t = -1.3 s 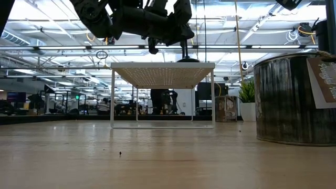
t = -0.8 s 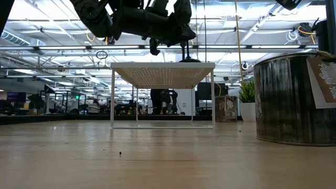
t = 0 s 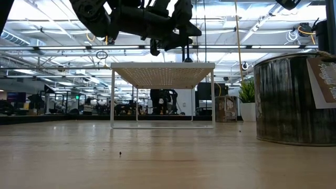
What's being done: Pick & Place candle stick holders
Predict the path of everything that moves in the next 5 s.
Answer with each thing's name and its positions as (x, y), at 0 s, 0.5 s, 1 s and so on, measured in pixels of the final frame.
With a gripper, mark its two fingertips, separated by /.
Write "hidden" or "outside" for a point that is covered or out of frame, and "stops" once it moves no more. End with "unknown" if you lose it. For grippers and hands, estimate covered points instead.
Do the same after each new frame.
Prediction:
robot's left gripper: (193, 40)/(201, 32) (192, 36)/(202, 28) (181, 42)/(191, 37) (155, 37)/(164, 32) (133, 36)/(141, 30) (121, 36)/(128, 30) (120, 37)/(126, 31) (120, 37)/(126, 31) stops
robot's right gripper: outside outside outside outside (232, 32)/(233, 34) (223, 64)/(228, 65) (227, 83)/(231, 81) (219, 79)/(225, 78) stops

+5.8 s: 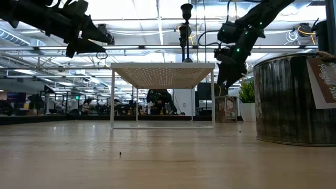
robot's right gripper: (217, 84)/(226, 86) (218, 92)/(227, 93) (217, 96)/(226, 97) (219, 105)/(227, 104) (218, 103)/(227, 103) (217, 103)/(225, 103) (214, 101)/(223, 101) (215, 102)/(224, 102) (220, 106)/(229, 106) stops

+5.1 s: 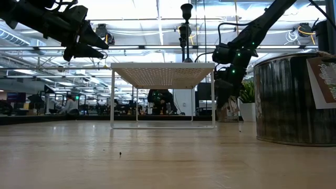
ribbed metal candle tin with tag: (228, 109) (228, 109) (225, 109) (231, 97) (237, 86) (246, 77) (248, 72) (245, 56) (232, 28) (199, 2) hidden
robot's left gripper: (105, 56)/(109, 48) (105, 56)/(109, 48) (104, 57)/(109, 49) (104, 57)/(109, 49) (106, 55)/(110, 46) (107, 53)/(109, 40) (109, 39)/(109, 22) (107, 20)/outside outside outside outside
robot's right gripper: (220, 106)/(227, 105) (219, 106)/(228, 105) (216, 106)/(224, 105) (220, 95)/(228, 95) (226, 81)/(234, 83) (234, 71)/(243, 76) (238, 67)/(245, 74) (233, 46)/(236, 63) (229, 1)/(224, 33) outside outside

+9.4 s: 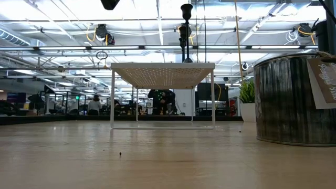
ribbed metal candle tin with tag: hidden hidden hidden hidden hidden (109, 3) (128, 16) (140, 30) (149, 45) (152, 51) (152, 51)
robot's left gripper: outside outside outside outside outside (127, 4)/outside (139, 24)/(145, 10) (153, 47)/(162, 37) (158, 58)/(167, 52) stops
robot's right gripper: outside outside outside outside outside outside outside outside outside/(247, 18) (245, 19)/(241, 35) (250, 29)/(249, 36)

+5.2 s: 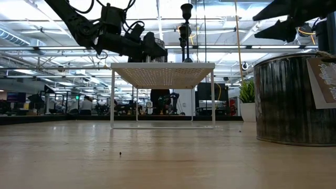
ribbed metal candle tin with tag: (152, 51) (155, 55) (156, 58) (155, 60) (155, 63) stops
robot's left gripper: (158, 59)/(167, 53) (159, 63)/(168, 56) (159, 66)/(168, 60) (159, 69)/(168, 64) (159, 72)/(169, 67) (161, 72)/(170, 66) (158, 66)/(168, 60) (151, 52)/(160, 44) (139, 23)/(143, 5) outside outside
robot's right gripper: (253, 20)/(255, 36) (265, 20)/(259, 39) (260, 27)/(252, 48) (260, 20)/(251, 43) (260, 19)/(251, 42) (260, 19)/(251, 42) (262, 16)/(251, 40) (263, 15)/(251, 38) (267, 12)/(252, 35) stops

